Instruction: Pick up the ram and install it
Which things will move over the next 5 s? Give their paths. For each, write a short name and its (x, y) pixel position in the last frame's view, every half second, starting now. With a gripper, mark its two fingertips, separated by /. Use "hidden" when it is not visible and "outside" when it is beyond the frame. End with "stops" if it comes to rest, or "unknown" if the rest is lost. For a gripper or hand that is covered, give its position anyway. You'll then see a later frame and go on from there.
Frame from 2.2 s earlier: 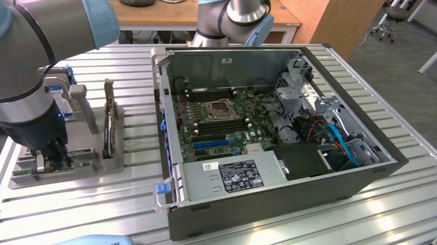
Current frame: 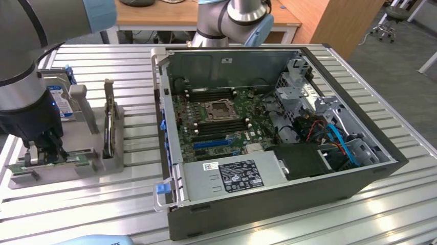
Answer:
green RAM stick: (47, 163) (45, 159) (43, 156) (41, 153) (38, 150) (35, 146) (33, 143) (30, 140) (28, 136) (25, 132) (22, 129)
gripper: (61, 160)/(61, 161) (59, 157)/(58, 157) (56, 153)/(56, 153) (54, 149)/(54, 150) (52, 146)/(52, 147) (49, 143)/(49, 143) (47, 139)/(47, 140) (45, 135)/(44, 136) (42, 131)/(42, 132) (39, 128)/(39, 128) (37, 124)/(37, 125)

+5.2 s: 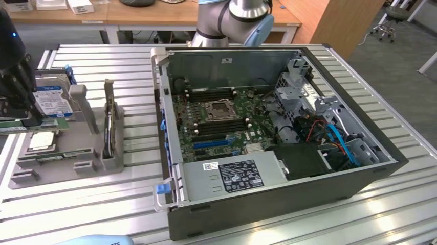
green RAM stick: (21, 127) (19, 124) (16, 120) (14, 118) (14, 118) (19, 117) (25, 117) (31, 116) (33, 116) (33, 116) (31, 113)
gripper: (36, 123)/(36, 123) (34, 119)/(33, 120) (31, 116)/(31, 117) (30, 114)/(29, 115) (30, 114)/(30, 115) (35, 113)/(34, 114) (42, 113)/(42, 114) (47, 112)/(47, 113) stops

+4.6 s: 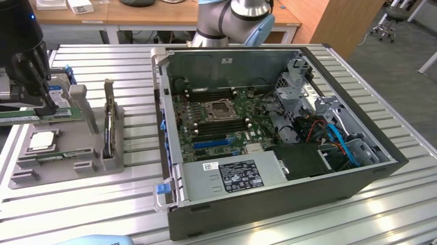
green RAM stick: (33, 116) (31, 112) (29, 108) (26, 105) (24, 102) (22, 99) (24, 97) (32, 97) (41, 96) (49, 96) (57, 96)
gripper: (49, 112)/(49, 113) (47, 109)/(47, 109) (45, 103)/(44, 104) (40, 96)/(40, 96) (39, 93)/(39, 94) (39, 93)/(39, 94) (40, 93)/(39, 94) (46, 92)/(46, 93) (55, 92)/(55, 93) (65, 91)/(65, 92) (75, 91)/(75, 92)

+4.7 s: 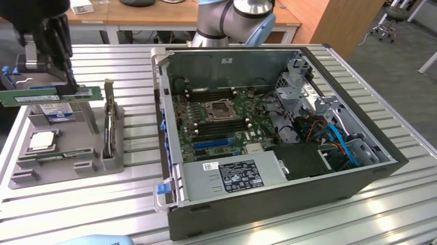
green RAM stick: (52, 96) (61, 95) (70, 95) (86, 94) (102, 93) (117, 92) (133, 91) (144, 90) (153, 89) (162, 89) (172, 88)
gripper: (69, 91)/(69, 92) (79, 91)/(79, 91) (90, 90)/(90, 91) (120, 88)/(120, 89) (131, 88)/(131, 88) (141, 87)/(141, 88) (150, 87)/(150, 87) (160, 86)/(160, 87) (169, 85)/(169, 86) (178, 85)/(178, 86) (186, 84)/(186, 85)

